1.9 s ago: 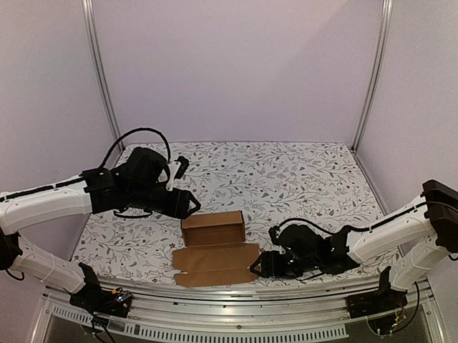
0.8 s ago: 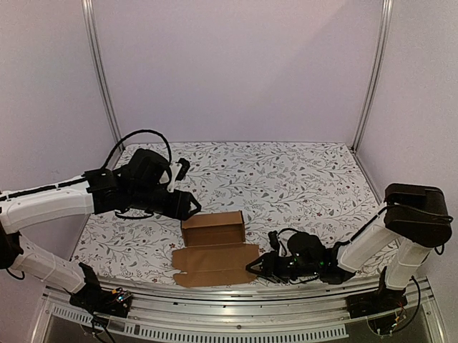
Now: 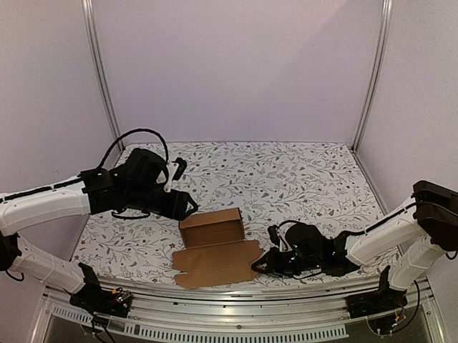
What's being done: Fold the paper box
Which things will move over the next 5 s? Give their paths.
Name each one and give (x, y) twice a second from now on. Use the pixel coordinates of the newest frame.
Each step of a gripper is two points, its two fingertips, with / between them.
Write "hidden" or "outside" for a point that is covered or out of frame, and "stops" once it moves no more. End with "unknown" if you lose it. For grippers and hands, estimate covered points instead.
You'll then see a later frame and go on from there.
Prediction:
brown cardboard box: (215, 248) (228, 225) (240, 208) (245, 233) (246, 248) (242, 241) (237, 239) (236, 240) (238, 242) (246, 242) (247, 242)
robot's left gripper: (181, 204)/(197, 208) (167, 190)/(182, 193) (155, 173)/(172, 176) (162, 177)/(178, 181) (178, 186)/(192, 190) (184, 190)/(199, 193) (195, 196)/(210, 199) (200, 196)/(216, 200) (202, 201)/(217, 206) (205, 211)/(220, 215) (210, 220)/(223, 223)
robot's right gripper: (253, 267)/(253, 267) (255, 238)/(255, 238) (279, 198)/(279, 198) (284, 218)/(284, 218) (275, 230)/(275, 230) (271, 216)/(271, 216) (265, 210)/(265, 210) (263, 212)/(263, 211) (263, 214)/(266, 201) (267, 202)/(275, 181) (284, 201)/(298, 184)

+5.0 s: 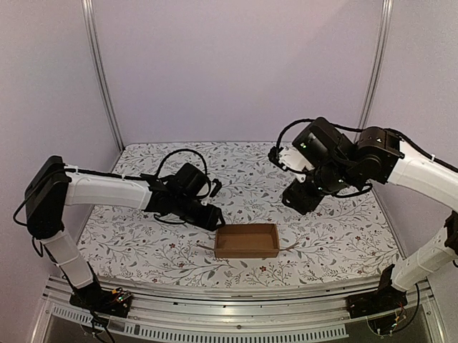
brown cardboard box: (247, 242) (247, 242) (247, 241) (244, 236) (240, 228) (234, 227) (237, 224) (237, 224) (237, 224) (238, 224) (237, 220)
robot's left gripper: (210, 220)/(224, 224) (212, 220)/(224, 223) (210, 227)/(220, 229) (208, 230)/(218, 232) (206, 236)/(216, 238) (204, 245)/(215, 248) (200, 247)/(215, 250) (179, 219)/(197, 222) (193, 205)/(193, 205) (201, 213)/(201, 213) (198, 231)/(198, 231)
robot's right gripper: (284, 202)/(298, 186) (299, 235)/(309, 227) (298, 257)/(303, 255) (286, 239)/(291, 238) (280, 215)/(285, 215) (263, 202)/(267, 201) (258, 201)/(265, 199) (279, 206)/(285, 204) (295, 243)/(295, 243) (283, 262)/(283, 262) (286, 255)/(286, 255)

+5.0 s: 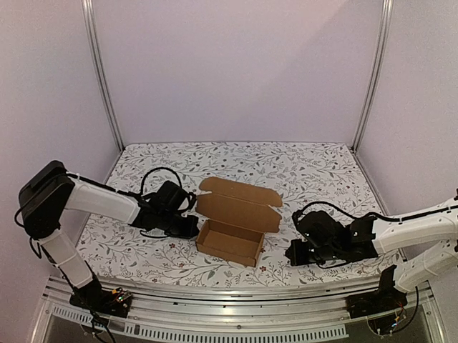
brown cardboard box: (237, 220) (239, 221) (240, 222) (240, 222) (240, 222) (238, 223) (236, 228) (234, 237) stops
robot's left gripper: (198, 232)/(198, 232) (193, 232)/(193, 232) (181, 226)/(183, 226) (170, 220)/(181, 221) (170, 220)/(181, 221) (169, 218)/(183, 220) (173, 208)/(188, 211) (185, 213)/(197, 216) (193, 215)/(201, 218) (198, 215)/(200, 216) (199, 216)/(200, 217)
robot's right gripper: (286, 254)/(287, 254) (280, 226)/(292, 224) (280, 222)/(291, 219) (275, 224)/(281, 223) (275, 221)/(278, 220) (275, 222)/(275, 222) (273, 230)/(273, 230) (274, 234)/(274, 234) stops

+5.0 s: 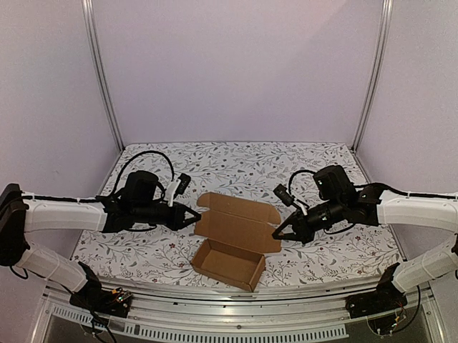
brown cardboard box: (235, 239) (235, 240) (235, 240) (235, 240) (235, 238) (229, 234) (227, 227) (228, 226) (230, 230) (230, 233) (231, 235)
robot's left gripper: (199, 216)/(200, 217) (199, 215)/(201, 216) (200, 215)/(202, 216) (200, 216)/(201, 216) (200, 216)/(200, 216) (195, 212)/(196, 212) (193, 212)/(193, 212) (194, 213)/(194, 213) (197, 221)/(197, 221) (200, 225)/(200, 225) (201, 226)/(201, 226)
robot's right gripper: (274, 236)/(274, 236) (274, 236)/(274, 236) (274, 235)/(274, 235) (275, 235)/(275, 235) (273, 234)/(273, 234) (265, 232)/(265, 232) (263, 222)/(263, 222) (260, 223)/(260, 223) (259, 226)/(259, 226) (260, 232)/(260, 232) (260, 233)/(260, 233)

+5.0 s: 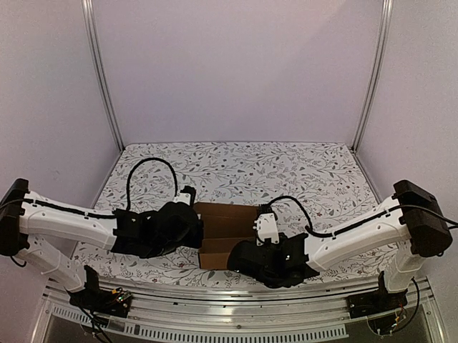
brown cardboard box: (231, 235) (233, 236) (234, 237) (238, 240) (243, 246) (243, 248) (244, 251) (249, 250) (258, 246) (265, 247) (268, 249)
robot's left gripper: (201, 226)/(201, 226) (206, 224)/(207, 224) (208, 226)/(208, 226) (211, 235)/(211, 235) (213, 242)/(213, 242) (213, 242)/(213, 242) (212, 243)/(213, 243) (218, 241)/(218, 241) (227, 237)/(227, 237) (232, 243)/(233, 243) (236, 242)/(242, 243)
robot's right gripper: (260, 233)/(260, 233) (261, 234)/(261, 234) (262, 234)/(262, 234) (259, 233)/(263, 232) (256, 225)/(270, 223) (257, 216)/(274, 212) (257, 212)/(270, 206) (264, 208)/(274, 204) (266, 205)/(274, 202) (266, 211)/(270, 210) (272, 227)/(272, 226)

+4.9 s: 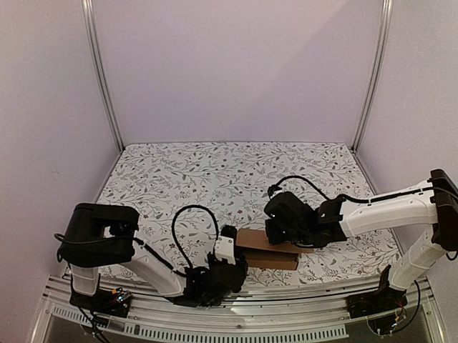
brown cardboard box: (268, 249) (271, 251) (270, 250) (270, 249) (272, 250) (275, 251) (276, 253) (276, 254) (273, 253) (262, 247) (244, 242)
robot's left gripper: (237, 242)/(241, 243) (229, 242)/(250, 247) (220, 245)/(250, 254) (208, 245)/(238, 257) (204, 233)/(234, 246) (219, 226)/(244, 238) (229, 236)/(251, 245) (238, 244)/(252, 250) (243, 245)/(253, 249) (233, 239)/(243, 242) (212, 236)/(223, 238)
robot's right gripper: (271, 224)/(272, 224) (274, 232)/(274, 232) (274, 234)/(274, 234) (276, 232)/(276, 232) (277, 232)/(277, 232) (280, 223)/(289, 221) (293, 233)/(311, 230) (297, 252)/(317, 253) (294, 250)/(310, 254) (288, 246)/(297, 248) (274, 236)/(274, 236)

